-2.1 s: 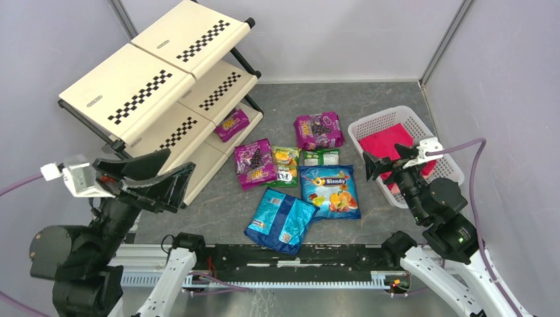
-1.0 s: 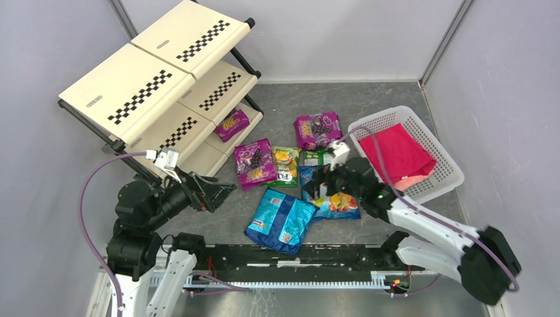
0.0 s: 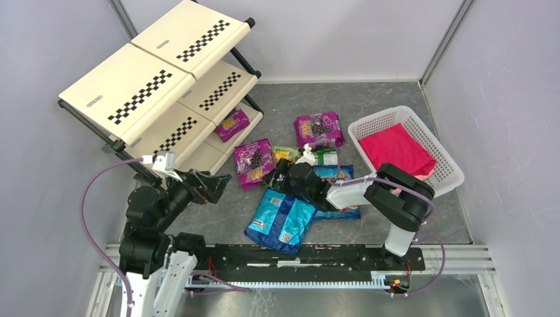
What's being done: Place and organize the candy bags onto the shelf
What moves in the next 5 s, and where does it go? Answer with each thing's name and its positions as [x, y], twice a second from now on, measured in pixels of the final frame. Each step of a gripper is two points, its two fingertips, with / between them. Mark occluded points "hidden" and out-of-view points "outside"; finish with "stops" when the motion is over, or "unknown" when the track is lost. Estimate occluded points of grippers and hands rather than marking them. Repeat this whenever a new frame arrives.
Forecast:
purple candy bag: [255, 164] [255, 164] [255, 160] [246, 171] [242, 176] [238, 179] [237, 179] [235, 179] [235, 180] [231, 175] [208, 155]
robot's right gripper: [264, 177]/[280, 183] [266, 171]/[276, 175] [268, 165]/[268, 165] [255, 177]/[255, 177] [253, 171]/[266, 164] [254, 185]/[267, 184] [245, 182]/[257, 187] [241, 182]/[249, 186] [242, 184]/[245, 186] [235, 176]/[237, 178] [214, 155]/[215, 156]

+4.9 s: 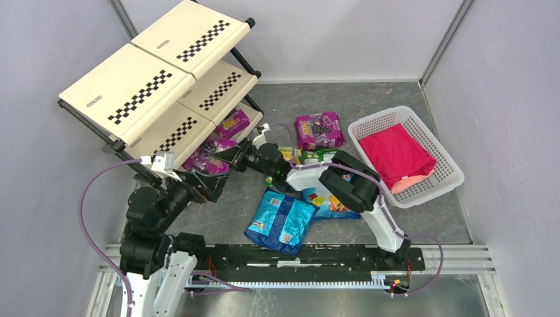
robot's right gripper: [215, 156]/[216, 157] [203, 148]/[204, 149] [207, 144]/[208, 145] [209, 143]/[210, 144] [206, 141]/[211, 145] [216, 153]/[221, 156] [214, 151]/[214, 151] [220, 150]/[226, 152] [246, 151]/[262, 149] [295, 125]/[317, 122] [293, 128]/[310, 118]

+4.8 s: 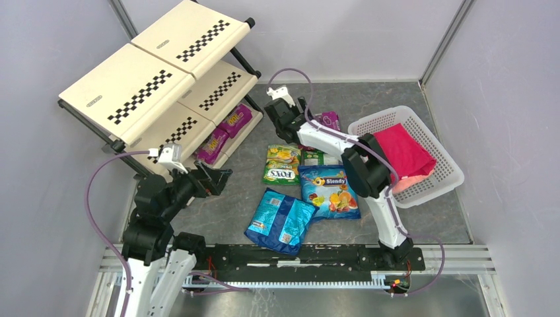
purple candy bag: [318, 130] [318, 130] [318, 130] [314, 127] [286, 134] [259, 164] [252, 179] [251, 180] [242, 183] [230, 186] [213, 177]
robot's left gripper: [210, 170]/[230, 169] [209, 169]/[229, 168] [209, 170]/[228, 169] [208, 170]/[228, 169] [208, 170]/[228, 169] [208, 170]/[228, 169] [208, 170]/[228, 169] [208, 170]/[227, 169] [207, 170]/[227, 170] [206, 171]/[226, 171] [191, 171]/[212, 169]
robot's right gripper: [292, 123]/[310, 115] [295, 133]/[309, 123] [300, 132]/[309, 125] [307, 124]/[308, 123] [292, 117]/[292, 117] [256, 165]/[256, 165] [252, 170]/[261, 172] [245, 175]/[256, 172] [250, 178]/[254, 177] [233, 183]/[236, 184] [208, 171]/[210, 173]

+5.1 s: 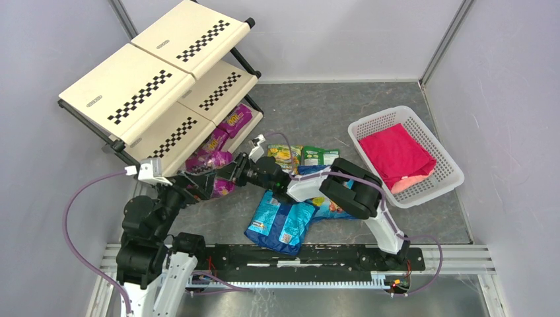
purple candy bag: [210, 173] [246, 167] [253, 164] [243, 167] [247, 177] [253, 184] [254, 187] [255, 189] [256, 191] [233, 186] [237, 187]
robot's left gripper: [193, 171]/[214, 169] [217, 163]/[234, 167] [227, 164]/[240, 167] [238, 166]/[242, 171] [244, 176]/[245, 177] [249, 184]/[250, 185] [249, 186]/[251, 186] [238, 181]/[247, 179] [205, 168]/[223, 165] [215, 172]/[231, 172] [221, 176]/[237, 176]
robot's right gripper: [214, 172]/[216, 173] [251, 167]/[253, 167] [266, 159]/[266, 158] [253, 165]/[252, 163] [256, 185]/[255, 172] [270, 194]/[270, 178] [269, 199]/[268, 193] [271, 198]/[271, 198] [258, 189]/[259, 190] [229, 181]/[230, 181] [258, 190]/[258, 190]

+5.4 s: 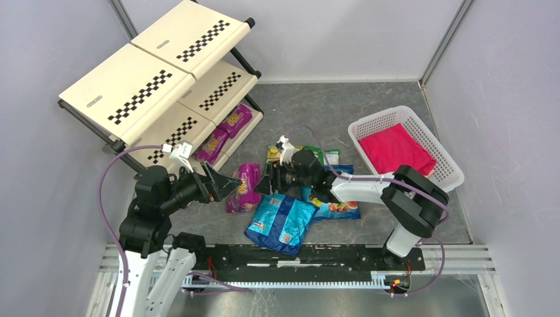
purple candy bag: [243, 187] [248, 190] [252, 194] [237, 189] [207, 176] hidden [182, 176] stops
robot's left gripper: [225, 181]/[240, 180] [224, 181]/[240, 181] [224, 180]/[240, 181] [220, 177]/[237, 178] [214, 173]/[232, 176] [215, 174]/[232, 177] [215, 173]/[232, 177] stops
robot's right gripper: [255, 190]/[263, 187] [245, 184]/[259, 178] [250, 188]/[260, 186] [238, 186]/[243, 187] [197, 170]/[201, 171] [176, 164]/[180, 164] [181, 175]/[198, 177] [188, 181]/[195, 182] [176, 176]/[185, 177] [196, 180]/[207, 179] [194, 186]/[203, 186]

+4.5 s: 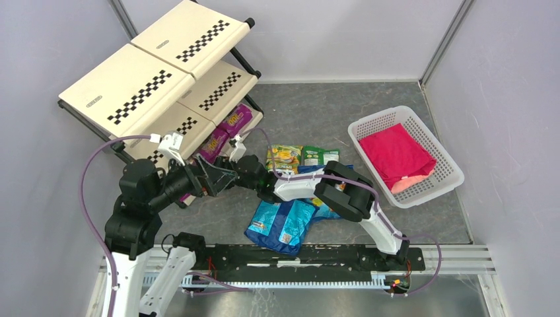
purple candy bag: [211, 144] [211, 144] [210, 144] [210, 144] [209, 144] [210, 144] [211, 144] [214, 144] [223, 146] stops
purple candy bag: [235, 120] [235, 120] [234, 120] [234, 119] [234, 118] [234, 119] [235, 120] [239, 119] [249, 122] stops
cream three-tier shelf: [161, 101] [161, 101] [159, 101] [158, 100] [158, 100] [159, 101] [162, 101] [166, 101] [177, 102] stops
robot's left gripper: [218, 171]/[235, 172] [218, 170]/[236, 171] [217, 169]/[235, 169] [214, 166]/[233, 167] [208, 162]/[227, 166] [208, 163]/[227, 166] [208, 162]/[227, 166] [211, 160]/[230, 162] [212, 160]/[230, 162] [215, 162]/[233, 165] [225, 170]/[241, 173]
robot's right gripper: [197, 181]/[207, 180] [192, 186]/[201, 186] [183, 182]/[192, 183] [203, 155]/[212, 155] [184, 142]/[192, 147] [189, 131]/[191, 134] [192, 130]/[194, 133] [197, 130]/[199, 133] [208, 131]/[210, 134] [231, 127]/[241, 132] [283, 193]/[298, 181]

